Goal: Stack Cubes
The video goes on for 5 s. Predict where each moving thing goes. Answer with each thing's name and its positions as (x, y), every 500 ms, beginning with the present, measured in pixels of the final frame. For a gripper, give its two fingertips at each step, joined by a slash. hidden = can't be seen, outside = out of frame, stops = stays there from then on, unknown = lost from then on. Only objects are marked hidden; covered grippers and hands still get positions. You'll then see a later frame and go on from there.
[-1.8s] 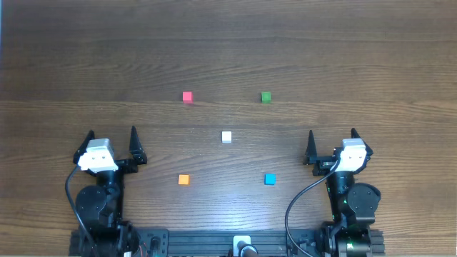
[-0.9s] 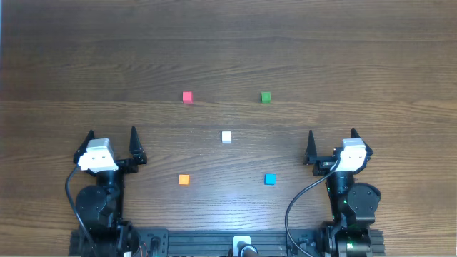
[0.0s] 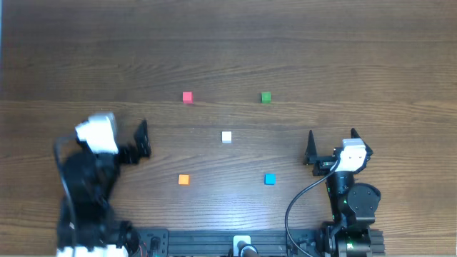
robot's left gripper: (106, 120)/(144, 120) (144, 71)/(179, 71) (168, 90)/(197, 89) (176, 96)/(201, 97) (177, 97)/(196, 98) (179, 97)/(195, 98) (183, 97)/(192, 98) (192, 102)/(199, 102) (221, 117)/(228, 118) (225, 134)/(233, 133) (225, 135)/(233, 135)

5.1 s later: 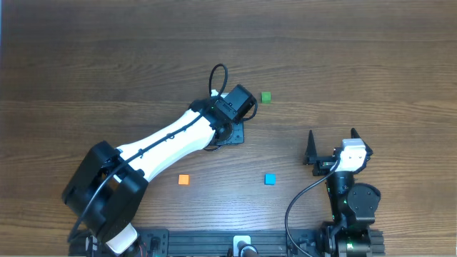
robot's left gripper: (225, 135)/(232, 135) (224, 135)/(231, 134) (224, 134)/(231, 133) (224, 134)/(231, 134) (224, 134)/(232, 133) (223, 133)/(232, 133) (211, 134)/(243, 132) (192, 123)/(229, 120) (173, 163)/(205, 159) (176, 171)/(206, 169) (174, 177)/(203, 175)

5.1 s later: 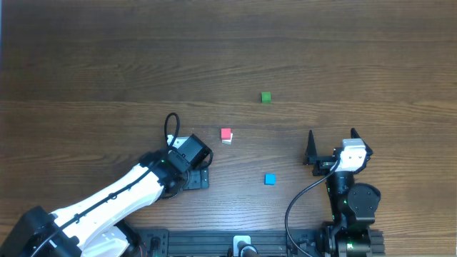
robot's left gripper: (174, 177)/(203, 175) (175, 179)/(204, 178) (182, 179)/(197, 178) (185, 179)/(194, 178) (187, 176)/(195, 176) (212, 127)/(220, 126) (221, 125)/(229, 124) (225, 129)/(232, 129) stops

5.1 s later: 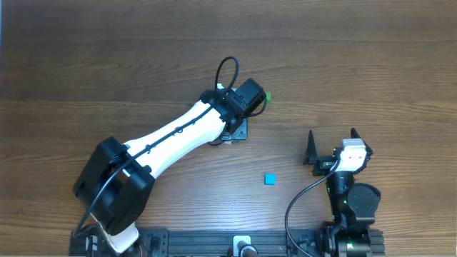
robot's left gripper: (224, 131)/(232, 131) (224, 131)/(232, 131) (224, 130)/(232, 130) (222, 130)/(233, 130) (211, 125)/(244, 125) (191, 58)/(232, 54) (105, 80)/(146, 79) (106, 119)/(145, 122) (104, 120)/(144, 124) (108, 126)/(147, 130) (109, 128)/(147, 132)

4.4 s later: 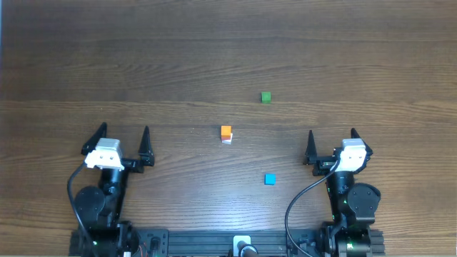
robot's right gripper: (312, 132)/(351, 130) (312, 132)/(351, 130) (312, 132)/(351, 130) (314, 126)/(352, 121) (320, 84)/(366, 79) (247, 90)/(282, 83) (247, 97)/(280, 98) (255, 91)/(287, 95) (255, 96)/(283, 96) (253, 98)/(279, 97) (256, 99)/(276, 98)

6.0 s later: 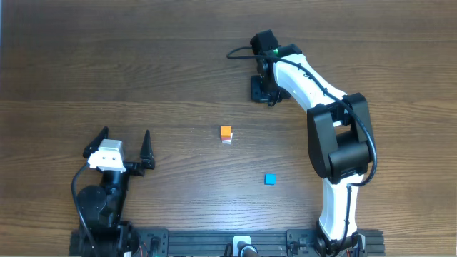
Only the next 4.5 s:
green cube: (266, 97) (261, 102) hidden hidden hidden hidden hidden hidden hidden (226, 128)
robot's right gripper: (263, 98)/(268, 98) (246, 105)/(252, 105) (220, 132)/(226, 131) (222, 126)/(228, 125) (223, 126)/(229, 126) (223, 128)/(229, 128) (223, 128)/(229, 128) (220, 129)/(231, 128) (209, 129)/(243, 128) (250, 151)/(288, 151)

